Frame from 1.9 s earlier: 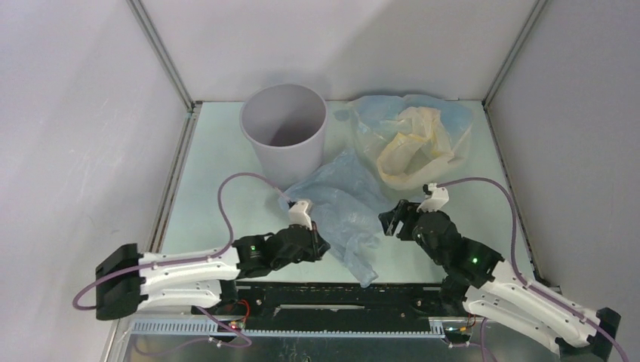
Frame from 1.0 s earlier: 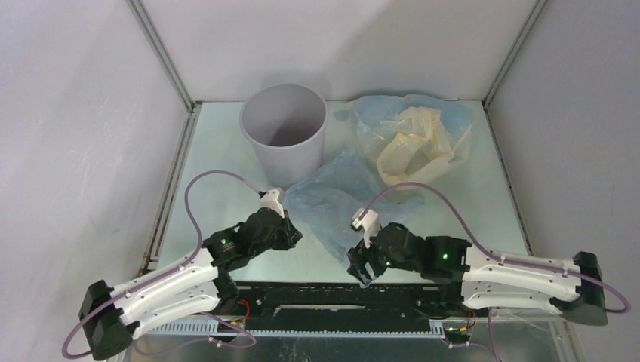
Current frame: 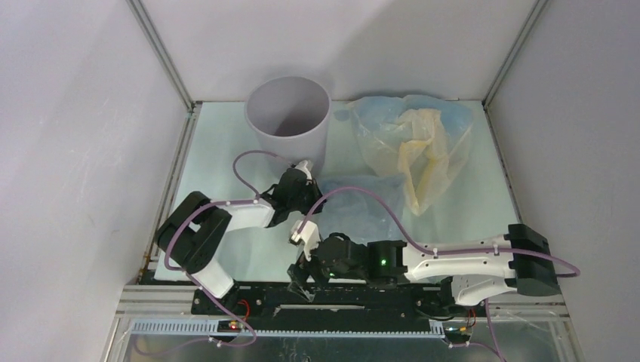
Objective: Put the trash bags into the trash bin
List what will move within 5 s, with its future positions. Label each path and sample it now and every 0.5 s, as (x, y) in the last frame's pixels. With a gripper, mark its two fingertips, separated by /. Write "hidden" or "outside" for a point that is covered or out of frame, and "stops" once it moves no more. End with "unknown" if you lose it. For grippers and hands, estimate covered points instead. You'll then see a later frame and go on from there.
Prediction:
blue plastic trash bag: (358, 226) (357, 230) (356, 232) (356, 232) (356, 232) (357, 231) (359, 231) (362, 234) (352, 209) (328, 149) (315, 136)
robot's left gripper: (330, 206)/(330, 206) (312, 213)/(319, 212) (304, 244)/(320, 247) (308, 248)/(327, 249) (315, 237)/(327, 236) (337, 221)/(337, 221) (345, 233)/(345, 233) (331, 227)/(341, 229) (293, 208)/(307, 208) (254, 166)/(270, 164) (253, 121)/(269, 117)
robot's right gripper: (289, 286)/(303, 262) (303, 272)/(322, 249) (334, 234)/(359, 223) (382, 221)/(410, 222) (377, 221)/(389, 221) (353, 227)/(378, 226) (356, 221)/(379, 221) (367, 221)/(367, 221) (369, 202)/(369, 202) (353, 143)/(353, 143) (320, 112)/(320, 112)

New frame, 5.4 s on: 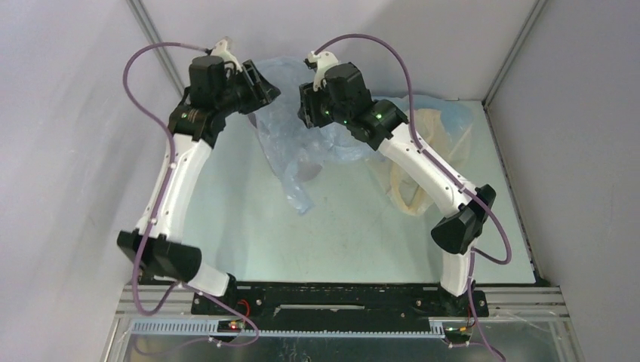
blue plastic trash bag: (305, 128) (308, 133) (310, 128) (305, 136) (304, 144) (305, 157) (314, 161) (324, 169) (322, 191) (322, 195) (321, 197)
grey trash bin: (289, 128) (289, 128) (289, 128) (289, 128) (290, 128) (302, 130) (308, 141) (320, 155) (319, 171) stops
robot's left gripper: (265, 97)/(278, 91) (279, 107)/(291, 101) (274, 102)/(287, 95) (264, 90)/(279, 83) (259, 101)/(276, 94) (244, 104)/(268, 94) (274, 112)/(278, 111) (291, 123)/(291, 123) (289, 139)/(291, 139) (277, 134)/(294, 132) (244, 149)/(270, 147)
robot's right gripper: (300, 113)/(311, 109) (304, 106)/(327, 97) (324, 80)/(342, 75) (307, 101)/(311, 100) (299, 122)/(299, 122) (303, 145)/(303, 144) (308, 139)/(308, 139) (316, 139)/(317, 139) (325, 157)/(329, 154) (317, 167)/(337, 137) (313, 214)/(319, 187)

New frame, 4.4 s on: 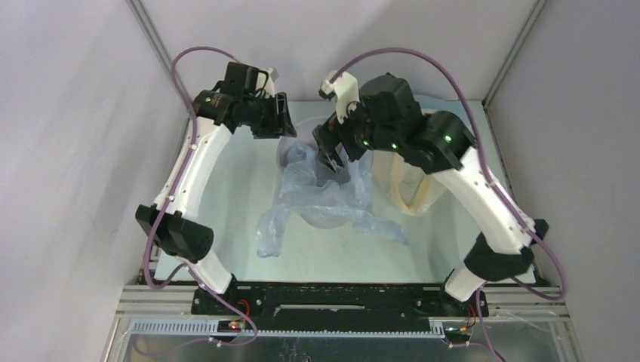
blue plastic trash bag: (322, 194) (321, 198) (324, 192) (323, 185) (319, 178) (320, 176) (319, 167) (317, 159) stops
robot's left gripper: (280, 136)/(296, 134) (249, 142)/(275, 140) (238, 175)/(263, 177) (249, 174)/(271, 184) (240, 176)/(265, 179) (257, 157)/(257, 157) (277, 124)/(277, 124) (277, 109)/(277, 109) (279, 112)/(279, 112) stops
robot's right gripper: (317, 157)/(339, 133) (314, 215)/(320, 184) (316, 174)/(316, 174) (309, 144)/(309, 144) (307, 136)/(307, 136) (305, 151)/(321, 132) (330, 141)/(341, 132) (330, 141)/(353, 123) (332, 166)/(358, 143) (342, 196)/(364, 175) (347, 205)/(365, 187)

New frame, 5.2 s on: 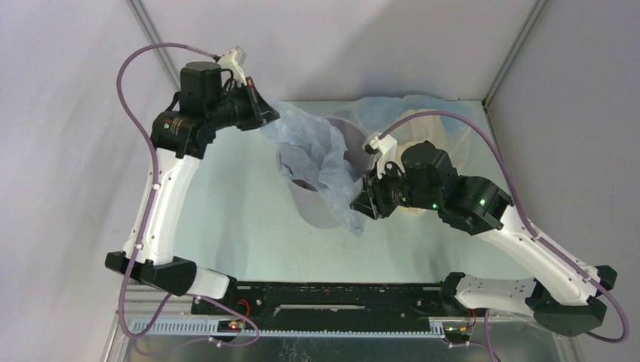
blue plastic trash bag: (317, 160) (315, 171) (322, 184) (324, 170) (326, 164) (326, 164) (323, 170) (320, 177) (325, 173) stops
robot's left gripper: (278, 114)/(278, 114) (251, 128)/(251, 128) (252, 152)/(252, 152) (263, 134)/(263, 134) (277, 141)/(277, 141) (282, 141)/(282, 141) (289, 145)/(289, 145) (295, 147)/(295, 147) (292, 151)/(292, 151) (290, 150)/(292, 149) (289, 141)/(292, 139)
robot's right gripper: (351, 205)/(356, 200) (369, 207)/(369, 207) (381, 206)/(381, 206) (388, 176)/(389, 175) (380, 176)/(380, 176) (382, 183)/(383, 183) (361, 203)/(363, 202) (354, 216)/(359, 213) (372, 203)/(375, 202) (375, 199)/(383, 197) (388, 181)/(403, 175)

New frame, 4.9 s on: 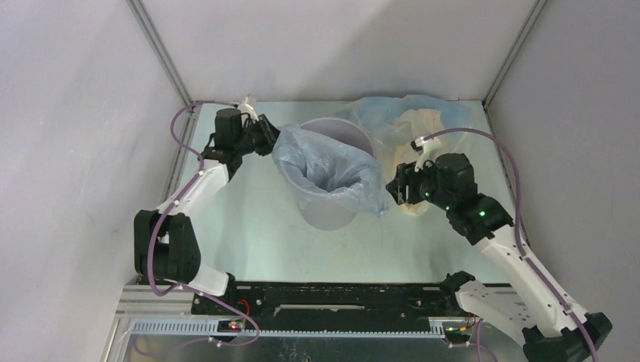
blue plastic trash bag: (328, 171) (329, 171) (330, 171) (332, 168) (335, 160) (336, 158) (336, 157) (335, 157) (333, 157) (332, 159) (333, 163)
robot's left gripper: (289, 141)/(292, 140) (291, 143)/(293, 142) (293, 138)/(294, 137) (294, 139)/(295, 138) (297, 139)/(298, 139) (299, 142)/(300, 141) (299, 149)/(300, 148) (299, 148)/(299, 148) (298, 156)/(298, 156) stops
robot's right gripper: (387, 186)/(402, 180) (362, 152)/(375, 143) (341, 144)/(350, 138) (350, 135)/(350, 135) (363, 123)/(363, 123) (364, 131)/(364, 131) (371, 123)/(391, 119) (385, 161)/(402, 159) (387, 190)/(387, 190) (372, 204)/(372, 204) (374, 204)/(374, 204)

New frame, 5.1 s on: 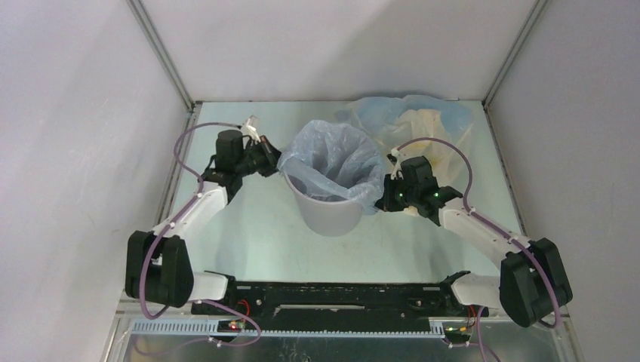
robot's left gripper: (295, 161)/(295, 161) (298, 171)/(298, 171) (299, 172)/(299, 172) (298, 171)/(298, 171) (298, 179)/(298, 179) (295, 178)/(295, 178) (289, 179)/(292, 178) (274, 178)/(279, 175) (273, 182)/(279, 178) (281, 187)/(286, 184) (286, 186)/(289, 184)
robot's right gripper: (374, 204)/(374, 204) (376, 203)/(381, 203) (373, 208)/(381, 207) (378, 205)/(386, 204) (379, 205)/(385, 204) (380, 206)/(388, 205) (390, 200)/(407, 198) (400, 170)/(400, 170) (346, 160)/(346, 160) (335, 176)/(335, 176) (335, 194)/(335, 194)

